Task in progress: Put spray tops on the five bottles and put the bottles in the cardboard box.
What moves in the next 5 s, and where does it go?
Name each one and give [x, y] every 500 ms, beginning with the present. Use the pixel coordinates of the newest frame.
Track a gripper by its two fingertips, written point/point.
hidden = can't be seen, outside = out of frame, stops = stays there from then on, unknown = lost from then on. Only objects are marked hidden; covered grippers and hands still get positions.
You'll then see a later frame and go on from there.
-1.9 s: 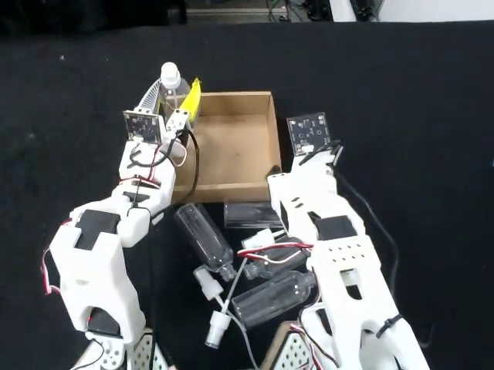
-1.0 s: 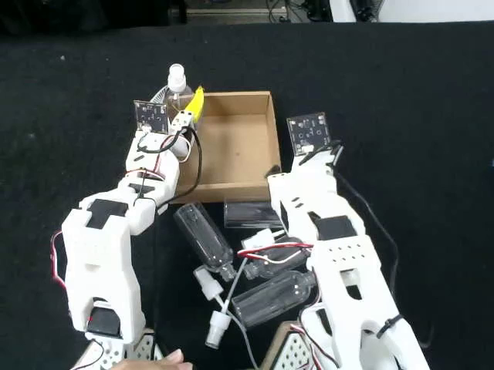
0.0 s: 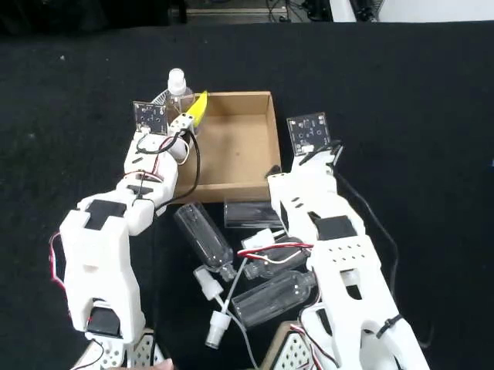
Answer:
clear bottle with spray top: [181, 103] [182, 110] [182, 110] [182, 110] [182, 110] [182, 111] [180, 113] [177, 116] stops
left gripper: [168, 89]/[206, 92] [167, 96]/[219, 100] [166, 91]/[215, 94] [154, 121]/[205, 125] [141, 152]/[194, 156] [145, 169]/[180, 169] [150, 179]/[175, 178] [152, 187]/[176, 188] [153, 183]/[179, 182] [176, 223]/[208, 236] [184, 235]/[222, 251]
right gripper: [275, 165]/[290, 166] [275, 165]/[290, 166] [275, 165]/[290, 166] [275, 165]/[290, 166] [275, 165]/[290, 166] [275, 165]/[290, 166] [275, 165]/[290, 166] [275, 165]/[290, 166] [275, 165]/[290, 166] [309, 166]/[325, 168] [329, 181]/[344, 183]

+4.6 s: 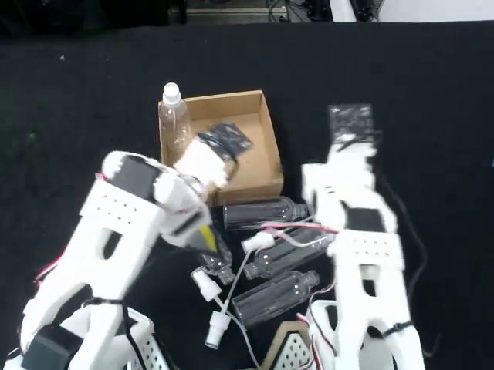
clear plastic bottle: [204, 244] [203, 244] [203, 245] [202, 247] [195, 260] [169, 266] [139, 269] [144, 263] [144, 265] [153, 255] [127, 258]
white spray top: [219, 305] [219, 306] [219, 307] [218, 307] [215, 309] [213, 311] stops
white spray top: [225, 311] [225, 311] [225, 311] [225, 311] [221, 313] [218, 315] stops
left gripper: [181, 234]/[215, 251] [185, 235]/[223, 252] [189, 237]/[231, 253] [190, 230]/[238, 239] [183, 238]/[231, 250] [155, 239]/[201, 252] [122, 237]/[165, 249] [133, 236]/[134, 281] [142, 247]/[146, 283] [138, 246]/[150, 274] [112, 252]/[126, 275]
right gripper: [318, 166]/[333, 168] [331, 185]/[347, 187] [345, 203]/[360, 206] [347, 207]/[363, 210] [347, 207]/[363, 210] [347, 207]/[363, 210] [347, 207]/[363, 210] [347, 207]/[363, 210] [340, 208]/[355, 210] stops

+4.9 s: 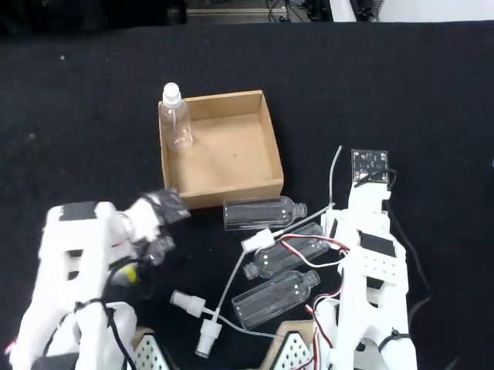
clear plastic bottle: [143, 261] [66, 243] [46, 245] [26, 248] [23, 250] [18, 245] hidden hidden hidden hidden hidden
left gripper: [127, 254]/[137, 281] [51, 245]/[83, 254] [35, 247]/[75, 252] [19, 248]/[67, 249] [15, 251]/[63, 255] [10, 247]/[57, 250] [2, 259]/[37, 255] [0, 272]/[24, 264] [0, 277]/[10, 267] [0, 278]/[7, 268] outside
right gripper: [340, 208]/[355, 210] [340, 208]/[355, 210] [340, 208]/[355, 210] [340, 208]/[355, 210] [340, 208]/[355, 210] [340, 205]/[356, 207] [276, 239]/[291, 229] [200, 293]/[212, 269] [185, 312]/[197, 287] [186, 312]/[195, 295] [185, 279]/[194, 263]

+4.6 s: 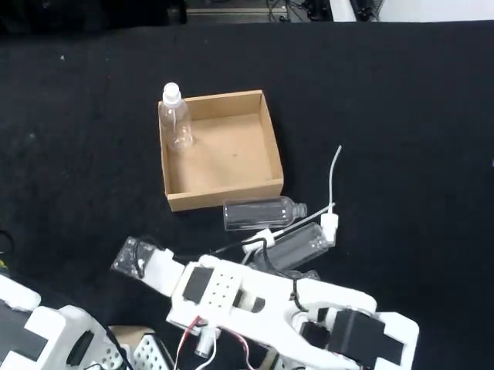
clear plastic bottle: hidden hidden hidden [86, 179] [110, 175] [127, 172] [131, 170] [128, 159] [147, 160] [183, 172] [198, 177]
white spray top: hidden hidden hidden [290, 117] [289, 95] [255, 79] [227, 73] [222, 69] [224, 70] [226, 72] [210, 81]
white spray top: [216, 317] [209, 320] [201, 323] [207, 317] stops
left gripper: [0, 278]/[7, 268] outside outside [66, 168]/[105, 160] [90, 168]/[132, 164] [107, 166]/[152, 163] [111, 161]/[154, 157] [107, 148]/[151, 143] [127, 147]/[172, 145] [166, 156]/[210, 163] [181, 160]/[225, 170]
right gripper: [187, 311]/[194, 296] [184, 271]/[194, 255] [182, 231]/[194, 214] [251, 130]/[279, 123] [279, 66]/[317, 66] [244, 52]/[283, 49] [213, 45]/[252, 40] [209, 40]/[247, 35] [210, 42]/[249, 37] [213, 46]/[253, 40] [192, 58]/[230, 46]

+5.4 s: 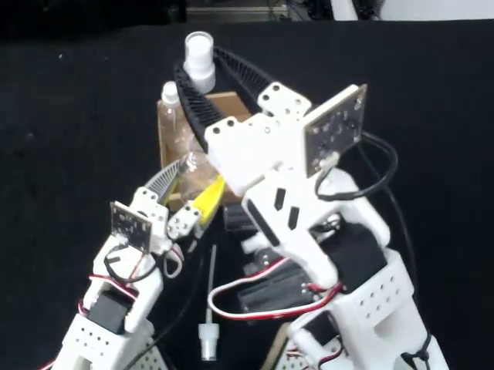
clear plastic bottle: [198, 177] [198, 177] [198, 177] [198, 177] [198, 177] [60, 151] [8, 161] hidden hidden hidden hidden
white spray top: [199, 86] [211, 89] [197, 104] [201, 149] [200, 150] [46, 129] hidden hidden hidden hidden hidden
left gripper: [181, 160]/[225, 170] [181, 160]/[225, 170] [181, 160]/[225, 170] [181, 160]/[225, 170] [181, 159]/[225, 168] [34, 145]/[81, 126] [0, 158]/[18, 133] [0, 190]/[0, 160] [0, 205]/[0, 173] [0, 220]/[0, 187] [0, 220]/[3, 177]
right gripper: [178, 65]/[215, 49] [193, 70]/[233, 55] [178, 89]/[208, 73] [185, 133]/[217, 108] [301, 118]/[337, 116] [301, 168]/[324, 166] [293, 174]/[310, 173] stops

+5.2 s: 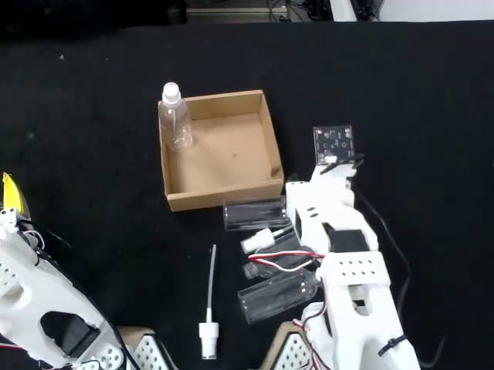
clear plastic bottle: hidden hidden hidden hidden hidden hidden [107, 146] [156, 135] [174, 133] [178, 145] [180, 149]
white spray top: hidden hidden hidden hidden hidden hidden [97, 131] [149, 116] [171, 112] [176, 126] [178, 130]
left gripper: [0, 220]/[5, 173] [0, 204]/[0, 173] [0, 200]/[0, 170] [0, 199]/[0, 169] [0, 203]/[0, 174] [29, 176]/[49, 153] [80, 133]/[126, 121] [136, 114]/[179, 113] [159, 112]/[199, 114] [164, 123]/[201, 126] [166, 127]/[202, 130]

